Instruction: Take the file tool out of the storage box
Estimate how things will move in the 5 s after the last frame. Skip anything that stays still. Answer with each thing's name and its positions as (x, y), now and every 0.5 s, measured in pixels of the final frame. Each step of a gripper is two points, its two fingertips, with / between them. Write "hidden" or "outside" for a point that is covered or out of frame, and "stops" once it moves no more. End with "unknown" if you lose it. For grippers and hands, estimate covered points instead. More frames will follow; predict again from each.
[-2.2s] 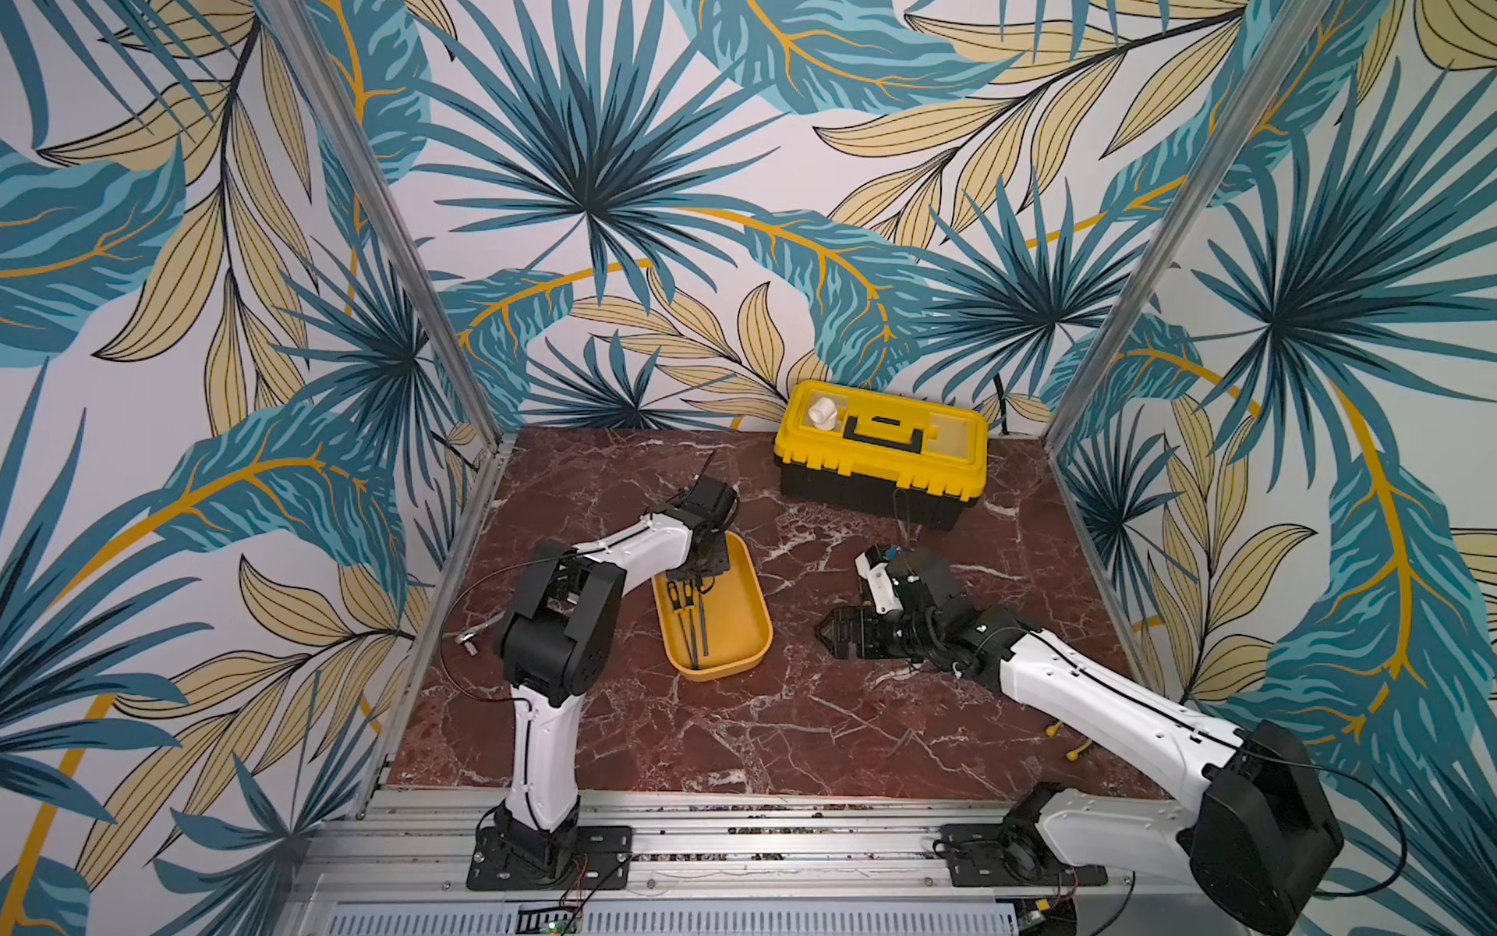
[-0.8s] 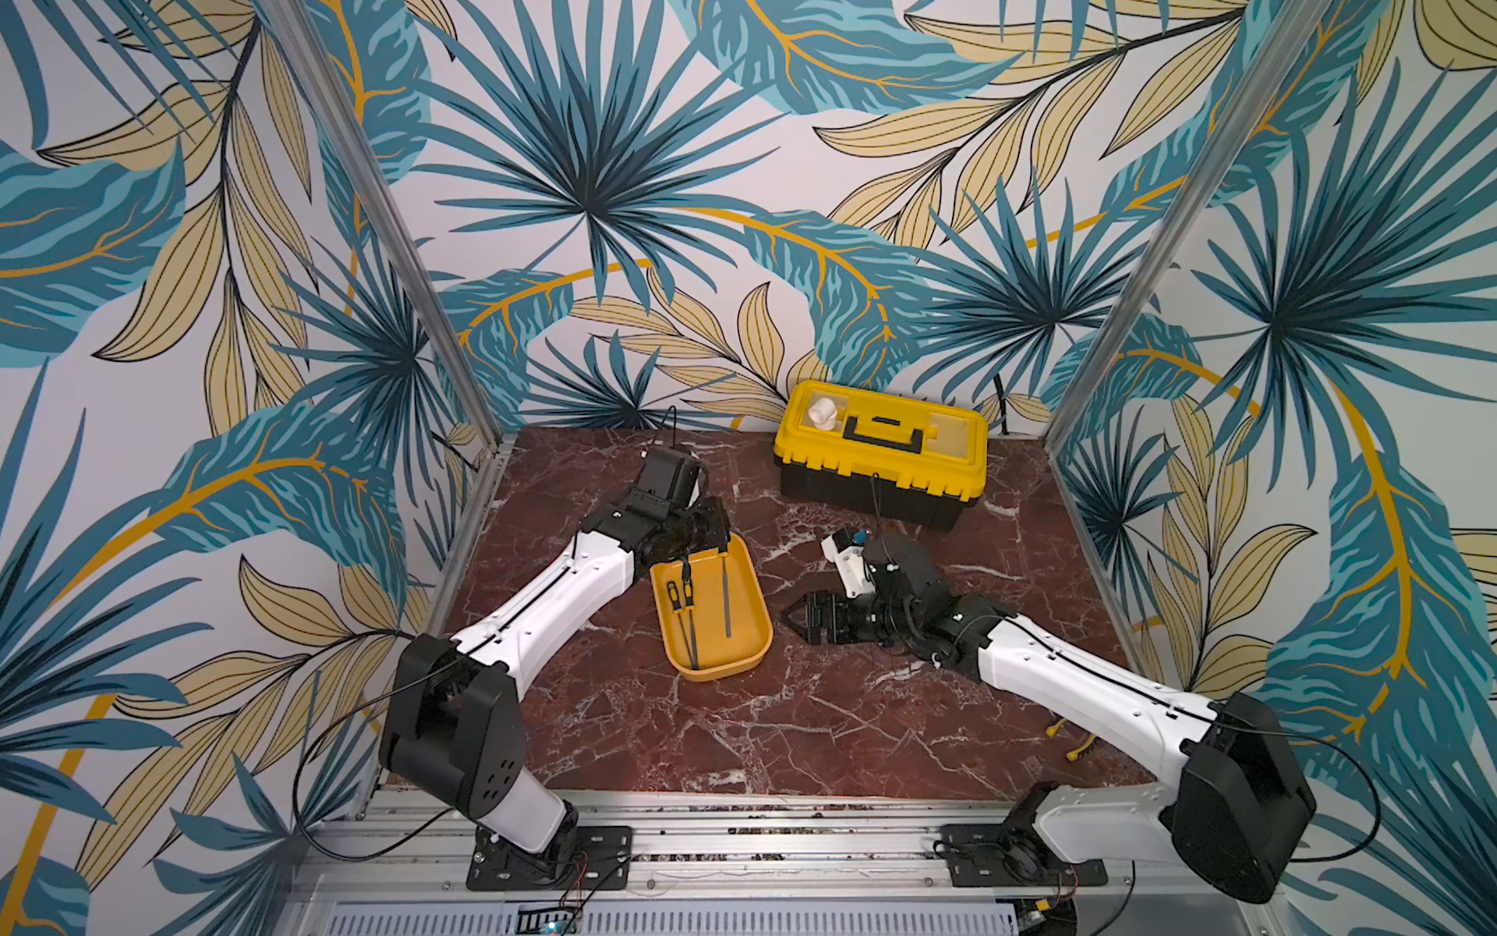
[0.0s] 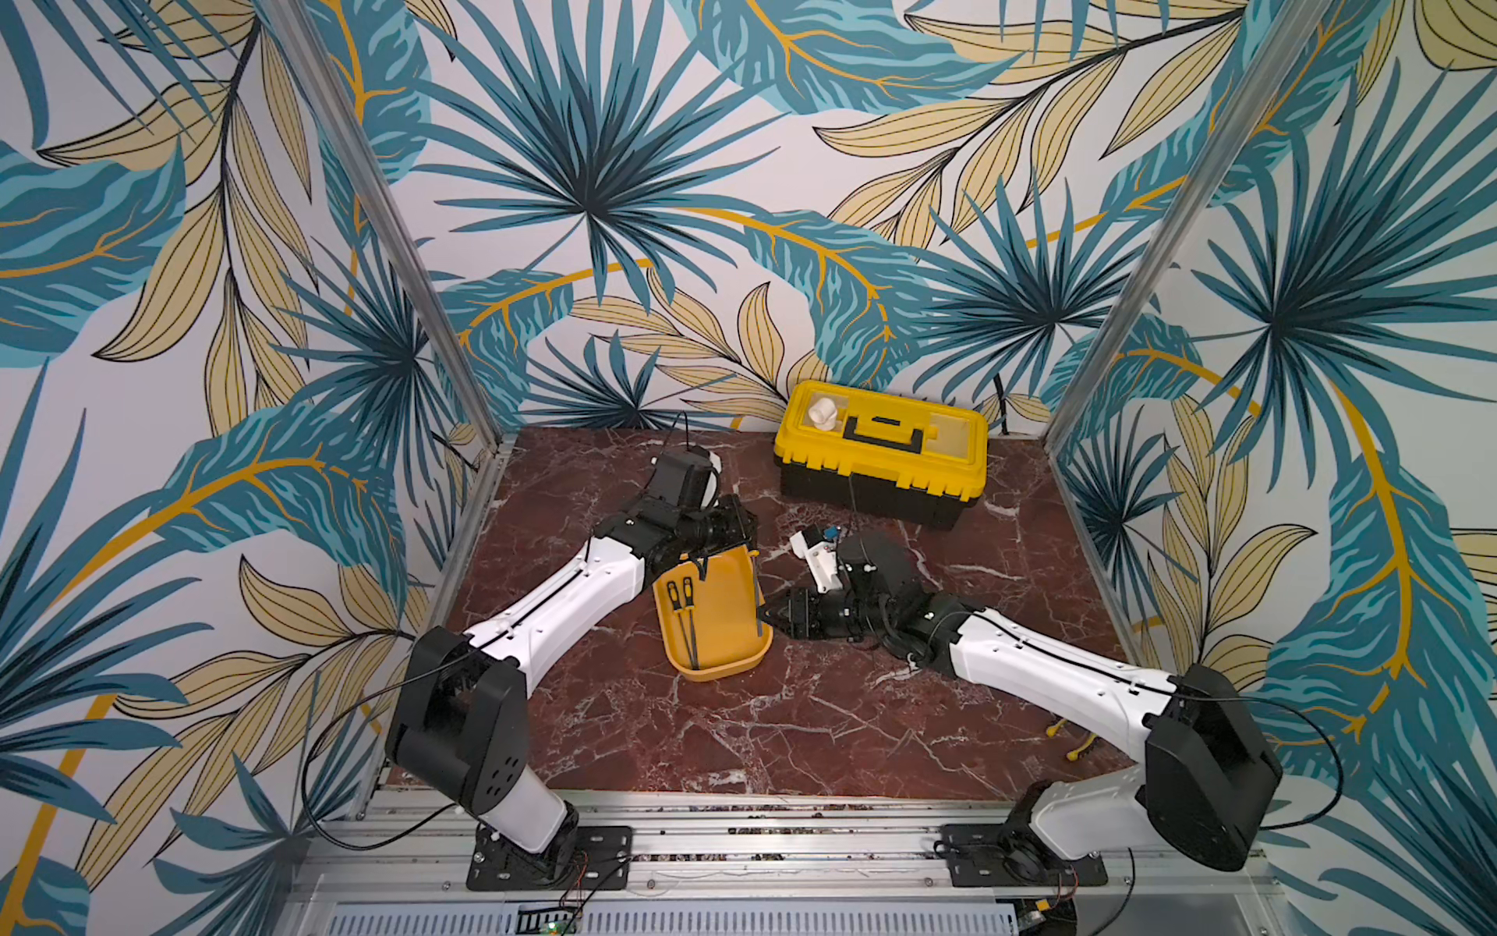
file with black and yellow handle: (753, 580) (755, 578) (757, 578) (758, 578) (816, 583) (842, 608) stops
robot's left gripper: (750, 525)/(757, 522) (753, 521)/(760, 518) (754, 520)/(760, 517) (748, 524)/(768, 515) (710, 538)/(758, 520) (695, 548)/(747, 535) (691, 549)/(743, 536) (686, 551)/(739, 538) (683, 550)/(737, 538) (682, 552)/(735, 540) (678, 569)/(728, 558)
robot's right gripper: (760, 613)/(772, 612) (760, 613)/(765, 613) (764, 614)/(765, 614) (768, 612)/(769, 612) (818, 625)/(819, 625) (850, 646)/(852, 646) (855, 653)/(856, 653) (857, 660)/(858, 660) (856, 662)/(857, 662) (852, 662)/(861, 661) (825, 639)/(868, 633)

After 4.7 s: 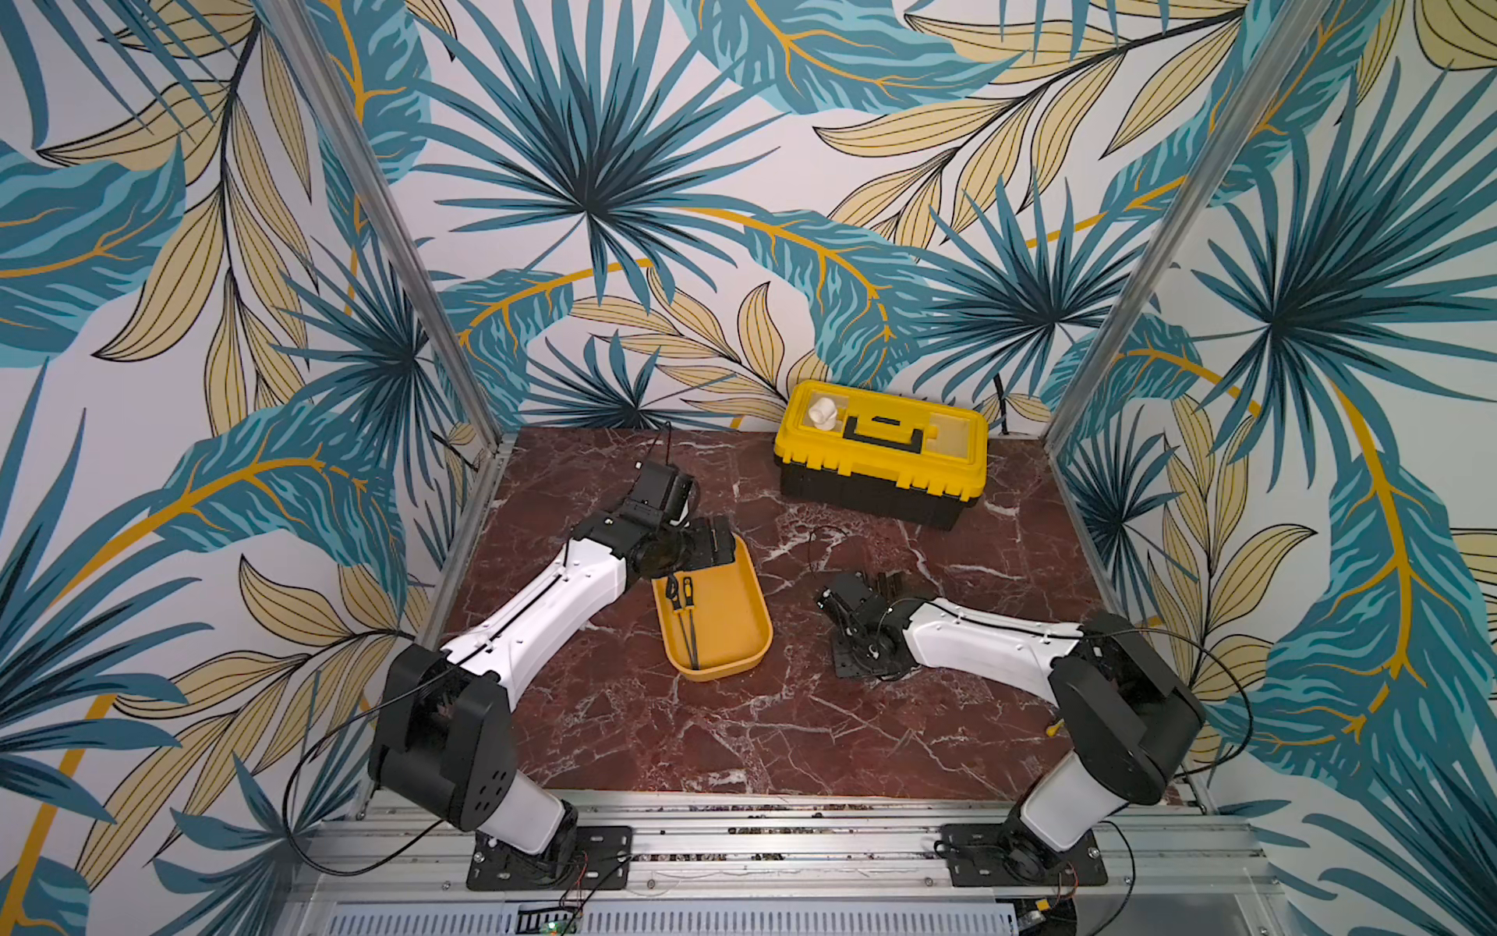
file with black and yellow handle: (692, 620) (692, 620) (692, 620) (692, 620) (692, 620) (695, 620) (706, 617) (727, 608) (746, 599) stops
robot's left gripper: (679, 557)/(733, 544) (678, 578)/(723, 568) (679, 583)/(714, 577) (683, 586)/(706, 583) (685, 586)/(703, 583) (688, 587)/(700, 585) (694, 583)/(702, 582) (722, 540)/(730, 537) (736, 547)/(743, 543) stops
robot's right gripper: (845, 661)/(868, 658) (802, 636)/(852, 629) (786, 633)/(830, 625) (786, 633)/(830, 625) (788, 635)/(832, 627) (790, 635)/(833, 628) (791, 636)/(831, 629) (774, 626)/(790, 625) (758, 623)/(766, 623) stops

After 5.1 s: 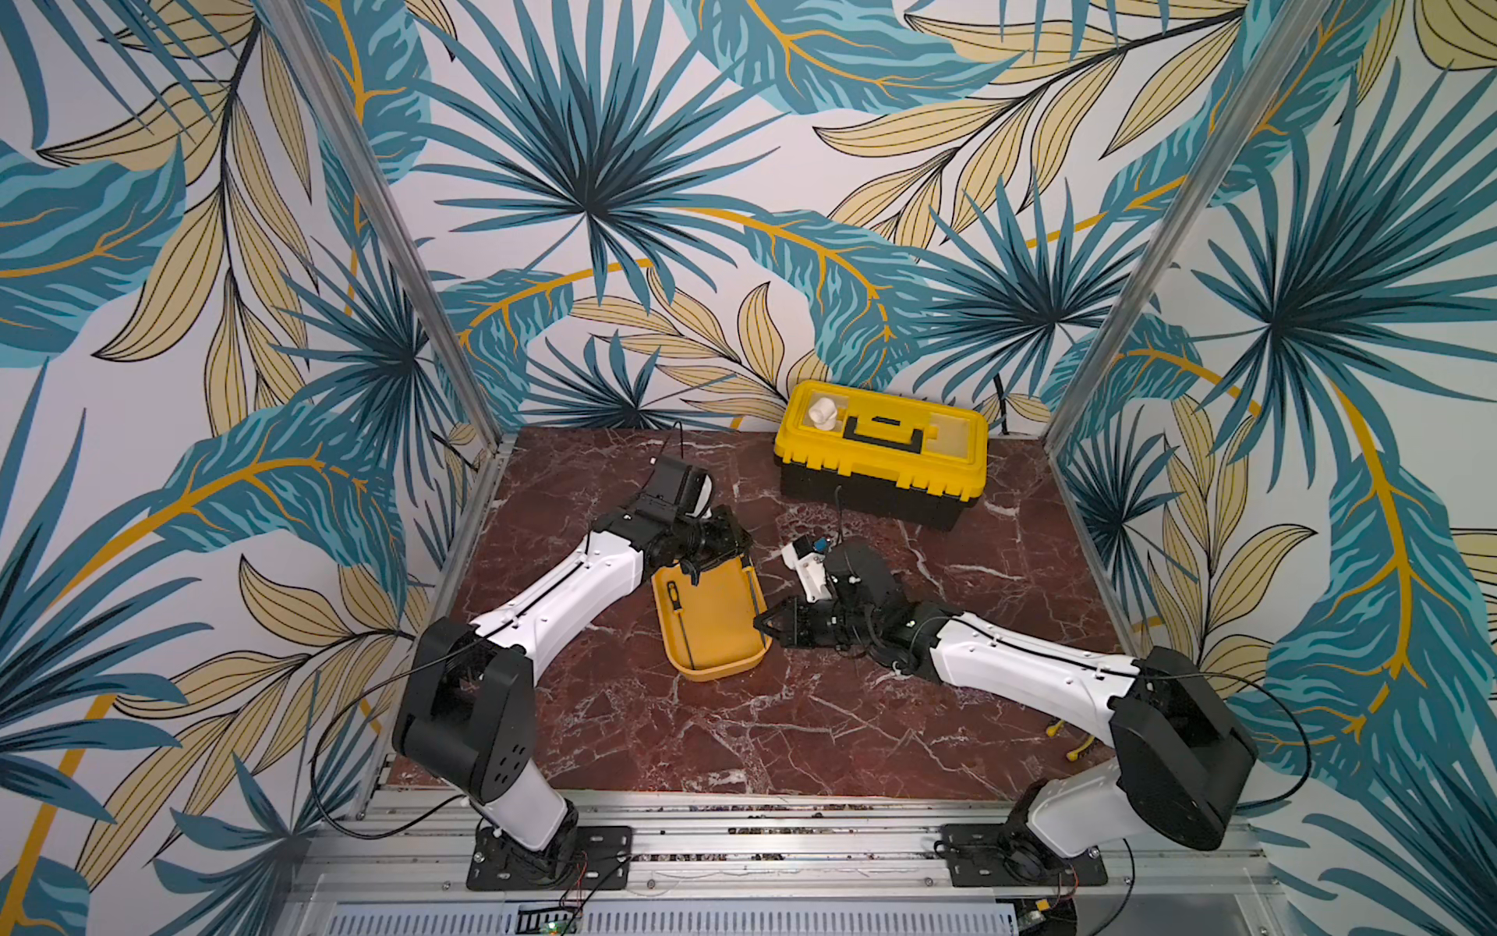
file with black and yellow handle: (753, 594) (793, 590) (826, 608) stops
robot's left gripper: (740, 546)/(751, 540) (710, 546)/(754, 531) (682, 551)/(737, 539) (671, 555)/(728, 544) (670, 556)/(727, 547) (674, 570)/(727, 561) (670, 588)/(715, 577) (665, 604)/(702, 594) (668, 600)/(689, 594) (675, 588)/(691, 585) (678, 582)/(689, 579)
robot's right gripper: (757, 622)/(758, 622) (793, 623)/(794, 623) (830, 643)/(832, 643) (835, 650)/(837, 650) (836, 653)/(838, 653) (835, 654)/(837, 654) (825, 653)/(840, 652) (794, 635)/(832, 630) stops

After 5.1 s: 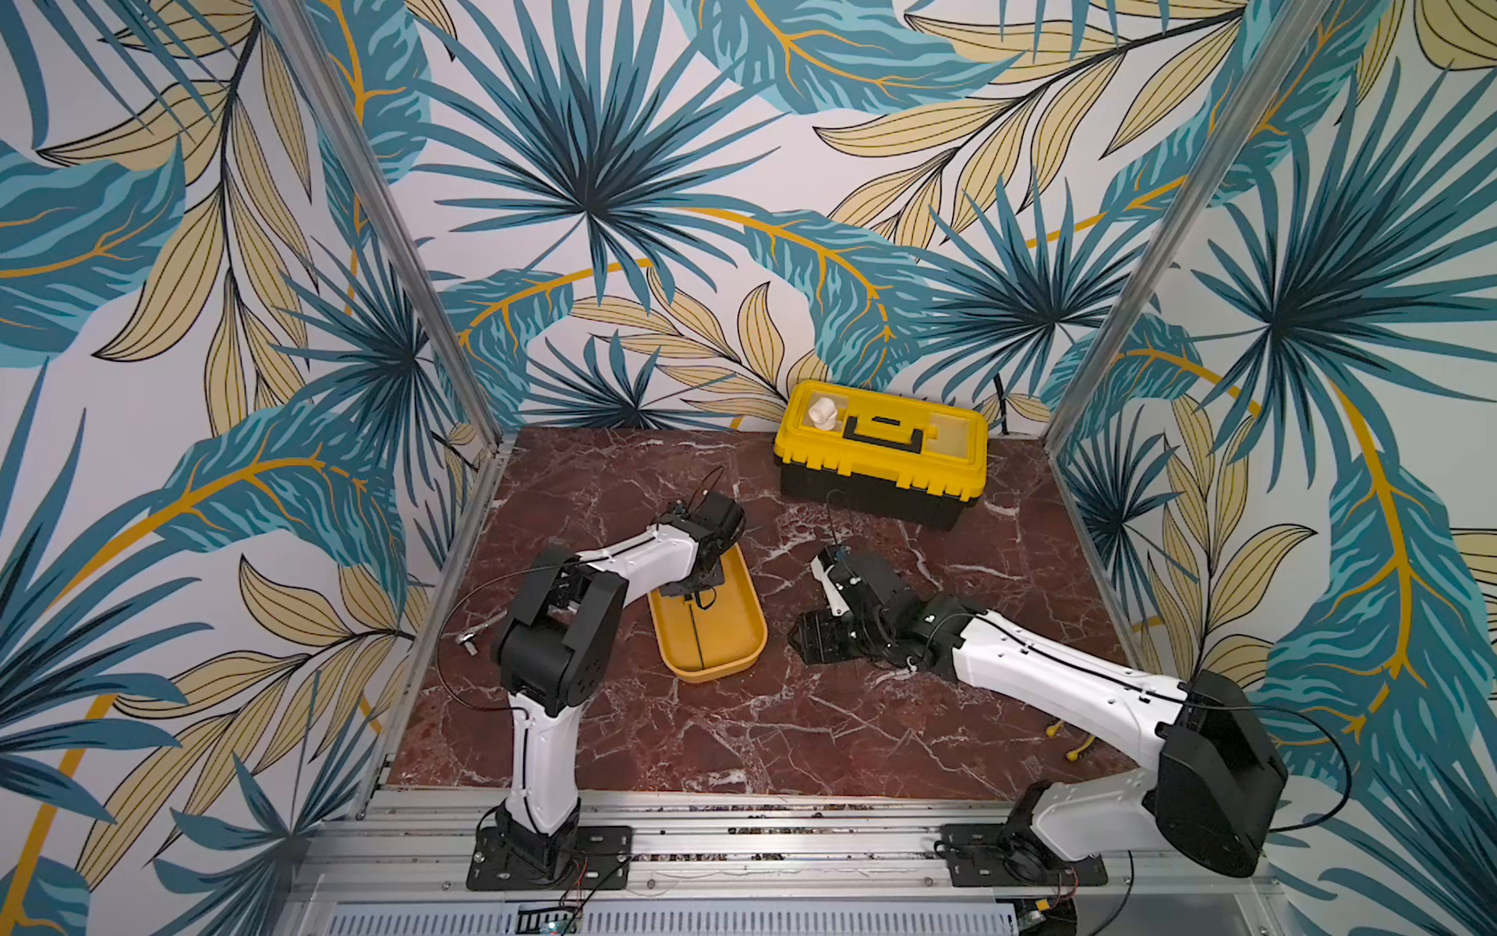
file with black and yellow handle: (695, 622) (702, 622) (719, 613) (739, 605) (751, 600) (753, 599) (753, 599) (776, 583) (852, 578) (903, 592) (921, 605)
robot's left gripper: (680, 580)/(689, 578) (689, 580)/(698, 578) (710, 559)/(718, 556) (736, 547)/(743, 544) (743, 542)/(749, 538) (742, 542)/(749, 538) (742, 543)/(749, 539) (743, 542)/(767, 531) (731, 544)/(778, 538) (718, 554)/(766, 555) (721, 566)/(768, 569)
robot's right gripper: (790, 638)/(827, 631) (792, 643)/(827, 636) (775, 636)/(805, 630) (759, 617)/(784, 613) (757, 614)/(770, 614) (757, 621)/(765, 620) (756, 624)/(760, 624) (766, 621)/(767, 621) (860, 607)/(861, 607) (916, 631)/(917, 631) (928, 642)/(929, 642)

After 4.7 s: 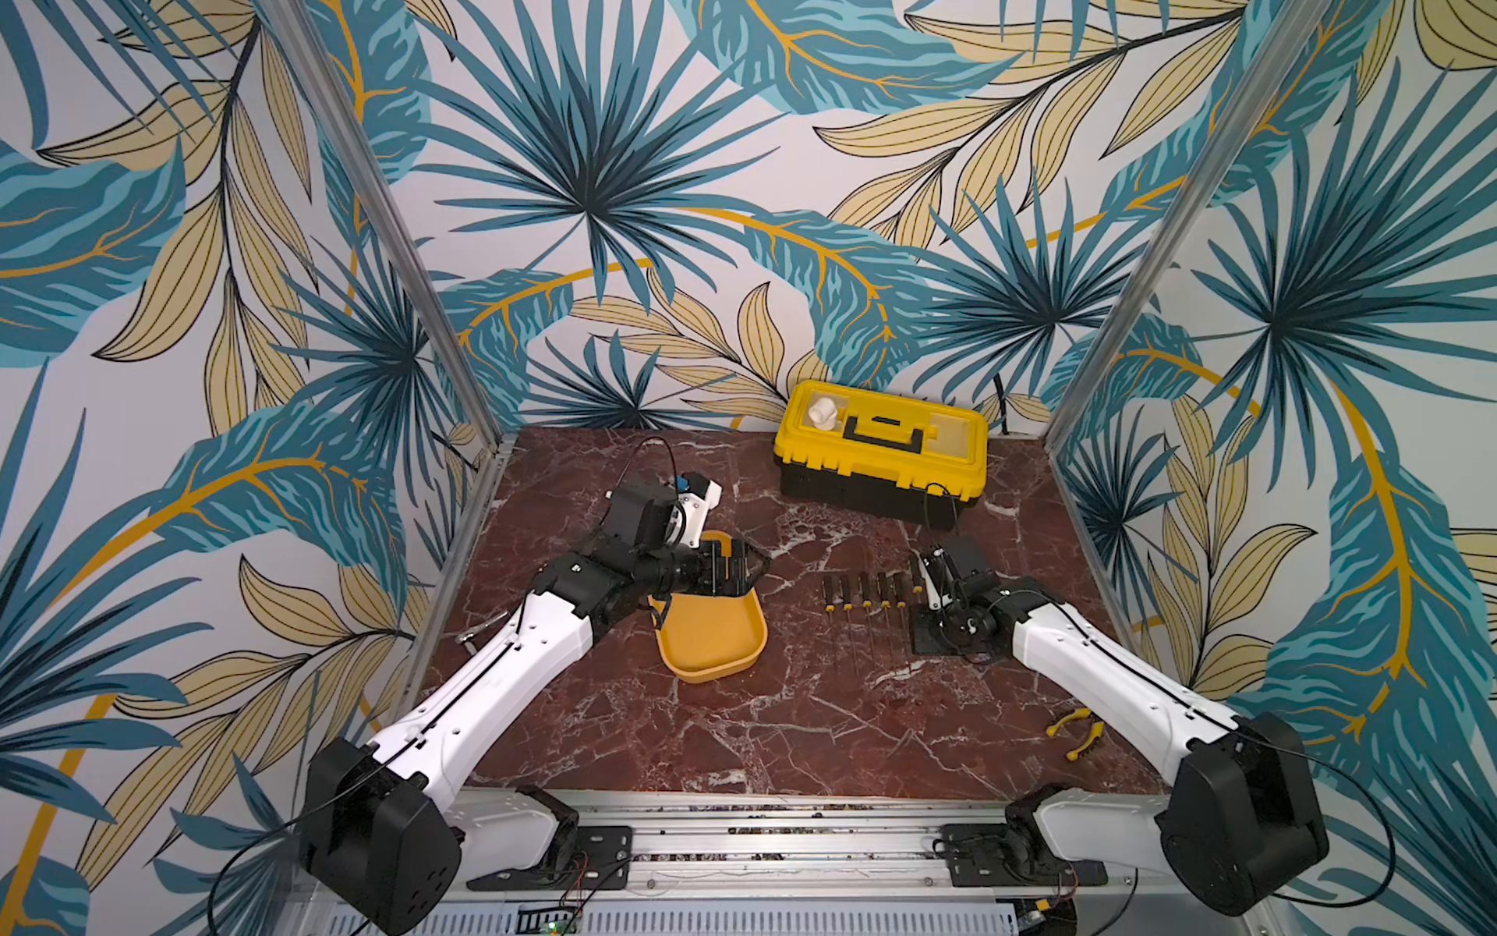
robot's left gripper: (721, 562)/(769, 563) (720, 567)/(767, 570) (718, 575)/(765, 579) (717, 578)/(765, 581) (716, 580)/(763, 583) (713, 581)/(761, 583) (683, 570)/(736, 570) (646, 553)/(704, 552) (598, 563)/(660, 561) (561, 569)/(623, 566) (545, 571)/(603, 567)
robot's right gripper: (924, 634)/(925, 634) (929, 648)/(930, 648) (926, 642)/(928, 642) (923, 643)/(924, 643) (922, 644)/(926, 644) (913, 635)/(937, 634) (901, 573)/(958, 572) (927, 550)/(985, 549) (945, 564)/(1002, 566) stops

